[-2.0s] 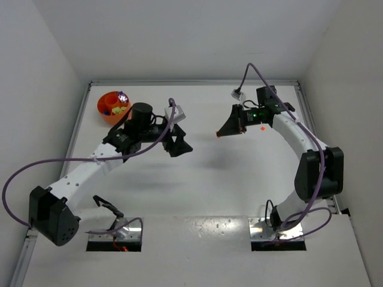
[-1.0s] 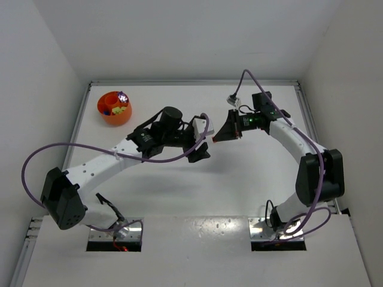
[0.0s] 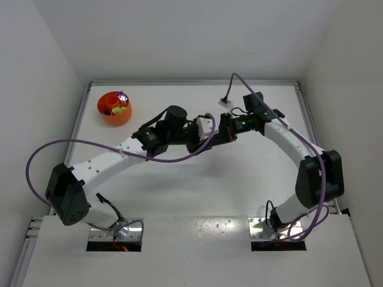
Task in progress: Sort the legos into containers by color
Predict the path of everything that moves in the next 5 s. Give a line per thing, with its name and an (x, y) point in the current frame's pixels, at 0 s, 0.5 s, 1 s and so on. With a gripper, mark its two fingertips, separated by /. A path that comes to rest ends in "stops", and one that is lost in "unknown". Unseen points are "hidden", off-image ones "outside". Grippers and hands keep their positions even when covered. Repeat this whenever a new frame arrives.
robot's left gripper: (208, 135)/(211, 147) (208, 135)/(211, 147) (207, 138)/(210, 148) (207, 139)/(210, 148) (208, 142)/(209, 146) (197, 140)/(199, 144) (133, 101)/(138, 103) (113, 92)/(117, 92) (111, 99)/(115, 99) (109, 97)/(114, 96) (108, 100)/(113, 100)
robot's right gripper: (209, 145)/(209, 145) (209, 144)/(209, 144) (209, 144)/(209, 144) (208, 143)/(208, 143) (208, 143)/(208, 143) (209, 134)/(212, 134) (216, 123)/(221, 124) stops

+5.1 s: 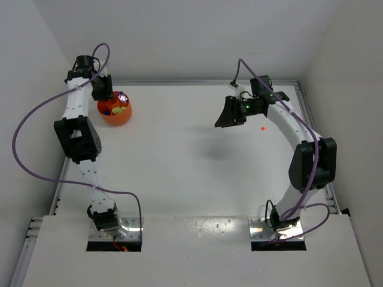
robot's left gripper: (107, 100)/(114, 100) (108, 95)/(117, 94) (131, 80)/(148, 95) (142, 101)/(156, 111) (144, 101)/(158, 112) (144, 103)/(158, 113) stops
robot's right gripper: (216, 125)/(221, 126) (218, 125)/(223, 125) (248, 121)/(258, 117) (264, 123)/(268, 122) (262, 128)/(267, 125) (262, 128)/(266, 126) (263, 129)/(266, 127) (264, 131)/(268, 128) (268, 133)/(272, 130) (269, 132)/(272, 130) (268, 135)/(269, 135)

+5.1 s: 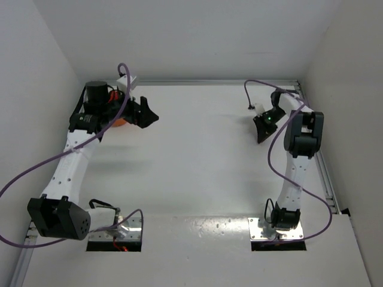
robot's left gripper: (143, 108)/(158, 117) (156, 121)/(168, 132) (177, 133)/(185, 146) (185, 133)/(192, 146) (190, 130)/(197, 141) (193, 133)/(196, 138) (191, 132)/(192, 135) (136, 107)/(139, 108) (114, 99)/(117, 99) (110, 96)/(113, 95) (109, 101)/(113, 101)
robot's right gripper: (259, 142)/(260, 142) (210, 136)/(210, 136) (203, 131)/(203, 132) (199, 133)/(199, 134) (196, 136)/(196, 137) (193, 137)/(193, 138) (194, 132)/(194, 135) (219, 111)/(222, 118) (222, 120)/(229, 124) stops

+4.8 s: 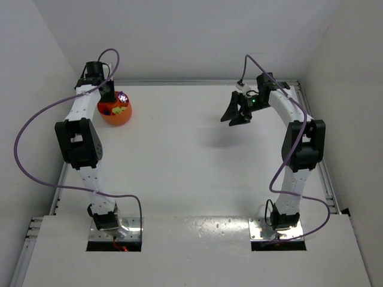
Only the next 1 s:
robot's left gripper: (110, 101)/(113, 101) (106, 99)/(112, 99) (109, 97)/(127, 98)

